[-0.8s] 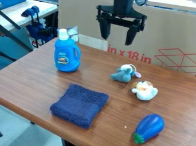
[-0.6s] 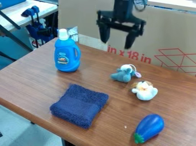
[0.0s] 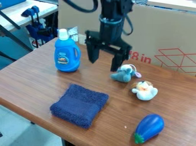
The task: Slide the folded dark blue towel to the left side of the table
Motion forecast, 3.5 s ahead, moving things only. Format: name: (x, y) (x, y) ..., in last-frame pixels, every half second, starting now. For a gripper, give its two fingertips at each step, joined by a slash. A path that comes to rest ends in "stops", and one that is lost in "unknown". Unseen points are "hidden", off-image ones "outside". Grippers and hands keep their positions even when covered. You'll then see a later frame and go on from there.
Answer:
folded dark blue towel: (79, 105) (79, 105) (79, 105) (79, 105) (59, 97) (37, 89) (27, 88) (24, 88)
black robot gripper: (93, 63)/(113, 72) (79, 82)/(99, 91) (75, 96)/(95, 105) (75, 103)/(93, 112) (55, 96)/(73, 101) (32, 88)/(50, 90) (20, 77)/(39, 79) (30, 62)/(51, 67)

